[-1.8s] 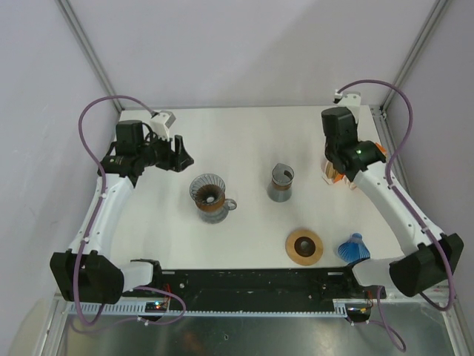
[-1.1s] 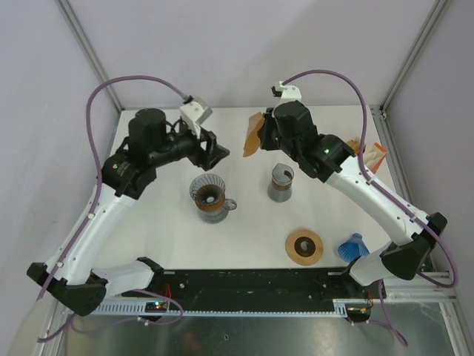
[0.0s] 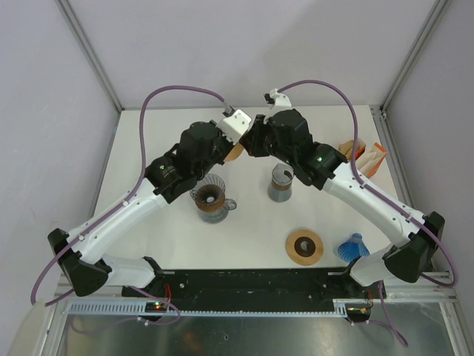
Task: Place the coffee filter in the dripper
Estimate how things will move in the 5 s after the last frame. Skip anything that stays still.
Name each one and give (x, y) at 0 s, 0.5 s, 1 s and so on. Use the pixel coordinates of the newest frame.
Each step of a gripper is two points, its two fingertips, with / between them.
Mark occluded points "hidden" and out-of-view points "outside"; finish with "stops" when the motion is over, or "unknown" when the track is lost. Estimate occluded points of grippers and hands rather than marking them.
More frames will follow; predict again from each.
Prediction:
brown paper coffee filter: (234, 142) (225, 146) (215, 150) (209, 159) (209, 178) (208, 181) (207, 183) (207, 185) (207, 186) stops
robot's left gripper: (227, 136)/(227, 136) (219, 134)/(219, 134) (205, 136)/(205, 136) (203, 155)/(203, 155) (203, 170)/(203, 170) (198, 172)/(198, 172) (195, 176)/(195, 176) (196, 182)/(197, 183) (194, 176)/(202, 184) (191, 173)/(203, 185) (178, 160)/(193, 169)
robot's right gripper: (240, 140)/(241, 140) (235, 141)/(235, 141) (231, 151)/(237, 150) (216, 200)/(219, 177) (213, 205)/(209, 190) (216, 187)/(216, 187) (211, 193)/(211, 193) (211, 199)/(211, 199) (210, 201)/(209, 195) (209, 207)/(205, 189) (206, 186)/(206, 182)

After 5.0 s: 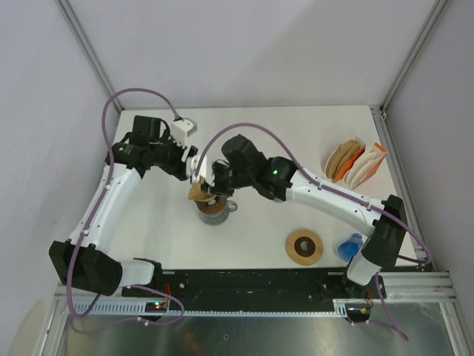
robot's left gripper: (180, 162)/(195, 172) (172, 158)/(189, 166) (165, 167)/(183, 172) (161, 170)/(179, 171) (158, 165)/(173, 163) (173, 179)/(183, 176) (177, 185)/(185, 181) (178, 185)/(186, 181) (178, 185)/(187, 181) (179, 185)/(187, 181) (183, 183)/(189, 180)
robot's right gripper: (205, 191)/(205, 183) (204, 184)/(204, 184) (197, 194)/(197, 194) (197, 193)/(197, 193) (213, 198)/(213, 198) (208, 192)/(208, 192) (206, 193)/(207, 192) (204, 190)/(208, 184) (201, 191)/(207, 180) (200, 185)/(208, 172) (212, 177)/(225, 165)

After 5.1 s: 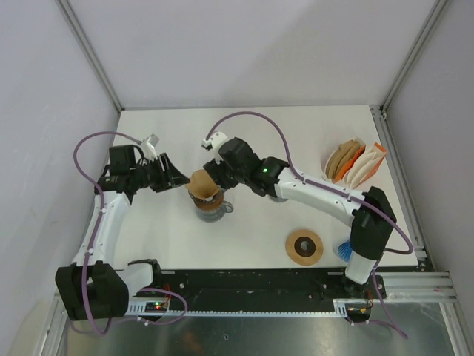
brown paper coffee filter: (204, 185) (204, 186) (204, 187) (204, 187) (204, 186) (204, 186) (204, 186) (204, 186) (204, 186) (205, 180) (208, 168)
glass dripper with handled server: (210, 197) (210, 197) (210, 197) (210, 197) (210, 197) (210, 197) (210, 197) (209, 197) (209, 197) (209, 193) (211, 181)
robot's left gripper: (183, 183)/(189, 180) (183, 188)/(190, 186) (182, 189)/(189, 187) (182, 188)/(190, 186) (181, 184)/(190, 182) (177, 175)/(189, 173) (175, 173)/(188, 172) (173, 172)/(186, 171) (172, 170)/(185, 169) (168, 167)/(182, 165) (167, 166)/(180, 164)
robot's right gripper: (215, 181)/(228, 170) (213, 186)/(225, 176) (215, 187)/(227, 177) (213, 188)/(225, 178) (211, 186)/(222, 175) (215, 180)/(228, 167) (240, 213)/(247, 201) (229, 209)/(234, 201) (226, 207)/(228, 203) (226, 205)/(227, 202) (228, 193)/(230, 190)

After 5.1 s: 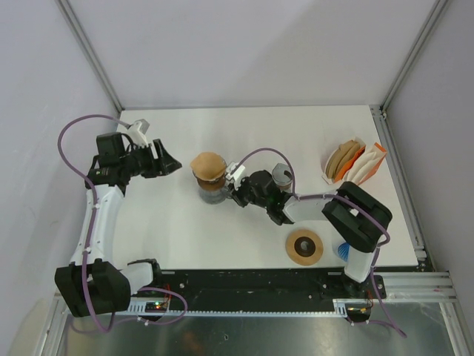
brown paper coffee filter: (208, 166) (213, 148) (216, 143) stops
glass dripper with handled server: (212, 179) (216, 161) (219, 156) stops
small glass carafe: (281, 183) (281, 183) (281, 183) (281, 183) (281, 183) (281, 183) (281, 183) (271, 188) (244, 211) (236, 214) (231, 215)
robot's right gripper: (228, 192)/(230, 189) (231, 176)/(233, 174) (234, 169)/(236, 167) (232, 183)/(241, 174) (229, 187)/(240, 176) (274, 166)/(289, 160) (291, 171)/(298, 170) (282, 177)/(282, 177) (251, 197)/(251, 197) (229, 204)/(236, 197) (253, 183)/(266, 177)

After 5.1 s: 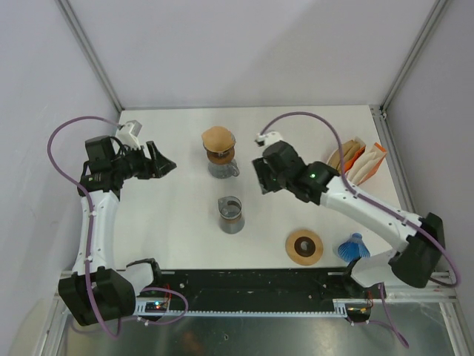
wooden ring holder: (304, 247) (304, 247) (304, 247) (288, 231) (267, 212) (243, 184) (239, 182) (236, 178) hidden hidden (213, 162)
robot's left gripper: (160, 165)/(175, 164) (162, 166)/(176, 166) (162, 166)/(176, 166) (163, 166)/(176, 166) (180, 154)/(190, 159) (219, 164)/(227, 173) (229, 173)/(233, 177) (231, 176)/(231, 176) (199, 136)/(199, 136) (195, 162)/(195, 162) (208, 171)/(208, 171)
robot's right gripper: (260, 183)/(273, 177) (295, 228)/(306, 227) (295, 245)/(302, 245) (284, 244)/(284, 244) (264, 214)/(264, 214) (239, 186)/(239, 186) (236, 185)/(236, 185) (233, 189)/(243, 181) (260, 152)/(279, 147) (242, 142)/(258, 140) (221, 156)/(233, 153)

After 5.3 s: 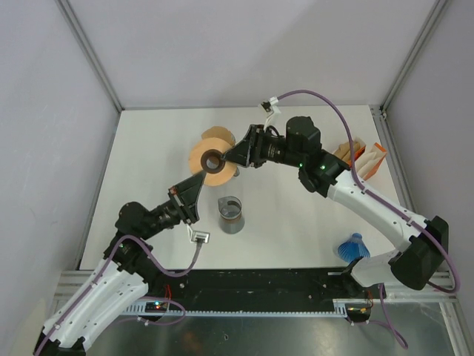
small glass carafe: (231, 215) (231, 215) (231, 215) (231, 215) (231, 215) (233, 214) (235, 213) (236, 212) (237, 211) (240, 208) (240, 208)
wooden ring holder: (213, 162) (214, 160) (248, 161) (250, 172) (232, 191) (228, 200) (231, 201) (233, 201) (236, 200) (239, 197) (239, 197)
robot's left gripper: (206, 173)/(206, 173) (204, 170)/(205, 171) (187, 144)/(191, 163) (190, 157)/(205, 174) (199, 175)/(211, 183) (201, 190)/(213, 194) (206, 196)/(217, 199) (210, 198)/(220, 202) (213, 198)/(222, 202) (215, 199)/(224, 203) (220, 202)/(228, 206)
robot's right gripper: (222, 155)/(227, 154) (225, 152)/(225, 152) (259, 155)/(260, 155) (259, 166)/(260, 166) (235, 186)/(235, 186) (235, 190)/(236, 190) (239, 193)/(239, 193) (242, 193)/(246, 193) (244, 192)/(250, 192) (250, 187)/(259, 187) (255, 185)/(264, 184)

